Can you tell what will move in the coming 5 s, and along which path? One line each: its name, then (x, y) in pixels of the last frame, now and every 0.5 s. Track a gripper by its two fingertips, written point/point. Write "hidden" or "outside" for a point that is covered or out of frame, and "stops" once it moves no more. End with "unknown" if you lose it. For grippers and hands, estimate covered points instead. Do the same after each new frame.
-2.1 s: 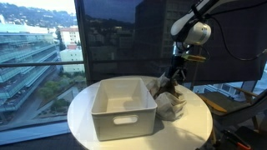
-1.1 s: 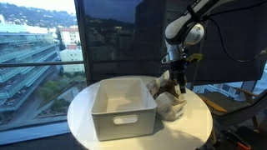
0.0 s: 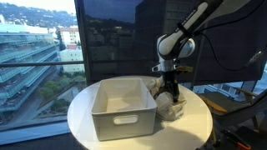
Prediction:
gripper: (171, 98)/(176, 102) (175, 103)/(178, 105) (174, 99)/(175, 99) (175, 96)/(175, 96) (166, 80)/(165, 79) (160, 65)/(160, 63) (165, 75)/(165, 74) (161, 72)/(162, 75) (161, 65)/(161, 71) (167, 71)/(167, 77) (164, 76)/(164, 83)

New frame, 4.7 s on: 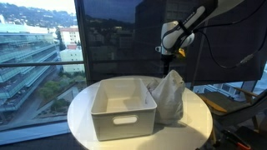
white plastic bag: (167, 98) (168, 98) (168, 98) (168, 98) (168, 98) (168, 98) (168, 98) (167, 97) (165, 93) (165, 91) (165, 91)
gripper: (167, 73)/(166, 79) (164, 78)/(164, 84) (163, 77)/(163, 80) (168, 81)/(169, 83) (166, 81)/(167, 87) (163, 82)/(164, 89) (160, 82)/(161, 86) (155, 71)/(155, 72) (152, 53)/(152, 54) (163, 54)/(162, 57) (175, 63)/(175, 70)

